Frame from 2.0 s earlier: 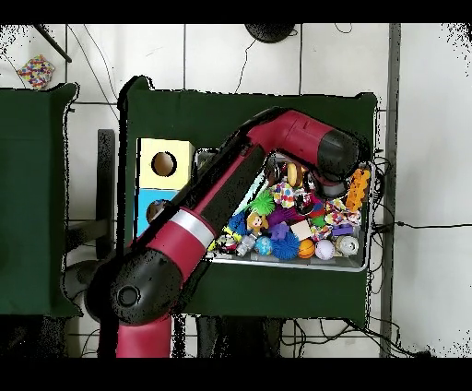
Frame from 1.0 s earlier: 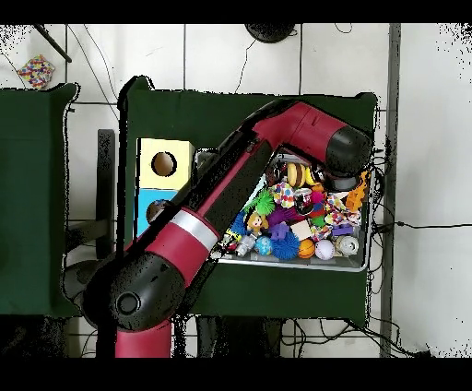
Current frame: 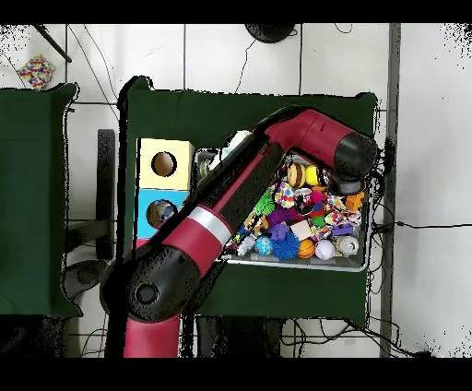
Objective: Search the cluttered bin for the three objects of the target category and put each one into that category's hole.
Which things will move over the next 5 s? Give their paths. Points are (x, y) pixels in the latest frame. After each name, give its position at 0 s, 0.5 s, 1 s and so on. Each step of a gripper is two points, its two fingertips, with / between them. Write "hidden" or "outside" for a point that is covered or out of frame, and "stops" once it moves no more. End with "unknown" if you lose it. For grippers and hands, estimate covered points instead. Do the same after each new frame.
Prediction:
gripper: (329, 178)/(344, 175) (334, 182)/(349, 180) (335, 182)/(349, 179) (328, 183)/(341, 178) (334, 186)/(347, 180) (337, 182)/(350, 175) (336, 183)/(348, 176) (341, 186)/(353, 179) (345, 186)/(357, 179) (348, 179)/(360, 172) (349, 177)/(361, 169)

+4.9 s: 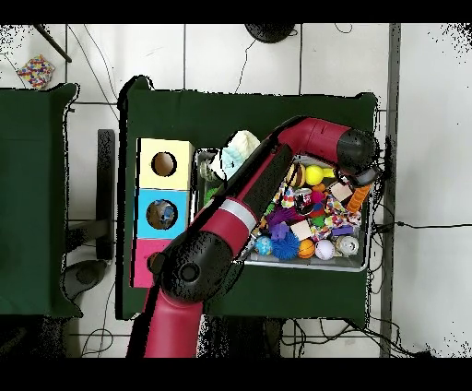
gripper: (349, 177)/(361, 169) (349, 178)/(361, 170) (349, 178)/(361, 170) (351, 179)/(362, 171) (349, 180)/(361, 172) (344, 180)/(355, 172) (334, 177)/(344, 167) (334, 177)/(344, 167) (335, 178)/(345, 168) (337, 177)/(347, 168) (346, 181)/(357, 172)

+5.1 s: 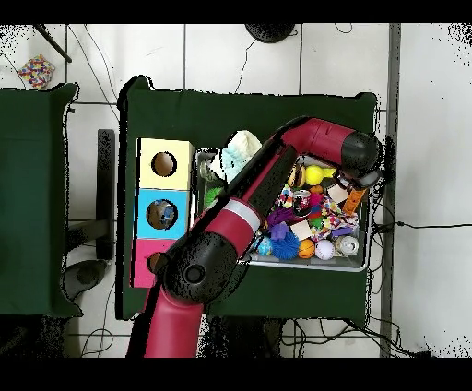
gripper: (346, 181)/(357, 173) (343, 182)/(354, 173) (334, 182)/(345, 173) (328, 188)/(338, 179) (328, 189)/(338, 180) (329, 188)/(339, 179) (333, 188)/(343, 179) (352, 195)/(364, 186) (359, 190)/(371, 181) (350, 187)/(362, 179) (351, 185)/(363, 177)

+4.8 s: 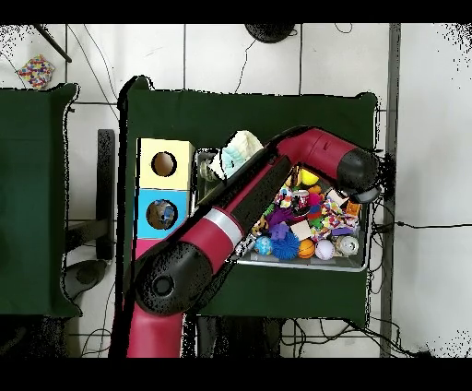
orange toy brick: (357, 196) (357, 196) (357, 196) (357, 197) (354, 190) (353, 187) (358, 188) (360, 194) stops
gripper: (350, 186)/(362, 178) (354, 181)/(367, 173) (352, 179)/(365, 171) (349, 181)/(361, 173) (351, 177)/(363, 168) (352, 177)/(364, 168) (351, 179)/(362, 170) (340, 184)/(352, 176) (334, 179)/(346, 172) (330, 183)/(341, 175) (331, 186)/(343, 178)

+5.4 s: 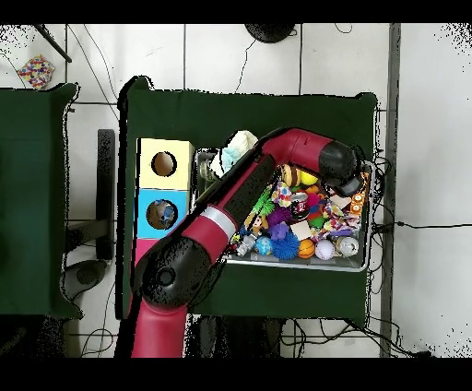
orange toy brick: (360, 194) (361, 194) (361, 194) (361, 194) (361, 195) (361, 196) (363, 202) (365, 199) (366, 198) (366, 198) (367, 203)
wooden cube: (340, 200) (341, 200) (340, 200) (340, 200) (340, 199) (340, 200) (337, 208) (337, 207) (338, 206) (338, 206) (339, 210)
gripper: (336, 188)/(346, 179) (336, 188)/(347, 179) (337, 186)/(348, 178) (338, 186)/(349, 177) (339, 176)/(350, 168) (339, 177)/(350, 168) (339, 191)/(349, 182) (337, 189)/(347, 181) (336, 190)/(346, 181) (337, 190)/(347, 181) (345, 194)/(355, 184)

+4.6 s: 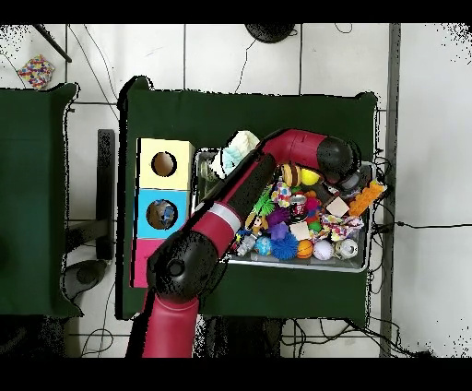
orange toy brick: (367, 198) (367, 204) (367, 204) (366, 207) (367, 215) (363, 229) (361, 232) stops
pale blue and white toy: hidden hidden hidden (363, 194) (372, 199) (379, 214) hidden hidden hidden hidden hidden
gripper: (339, 191)/(348, 182) (347, 194)/(356, 185) (347, 194)/(357, 184) (348, 194)/(358, 185) (360, 200)/(370, 190) (363, 220)/(374, 211) (357, 226)/(369, 218) (346, 229)/(360, 222) (336, 237)/(350, 229) (326, 247)/(342, 240) (315, 251)/(333, 245)

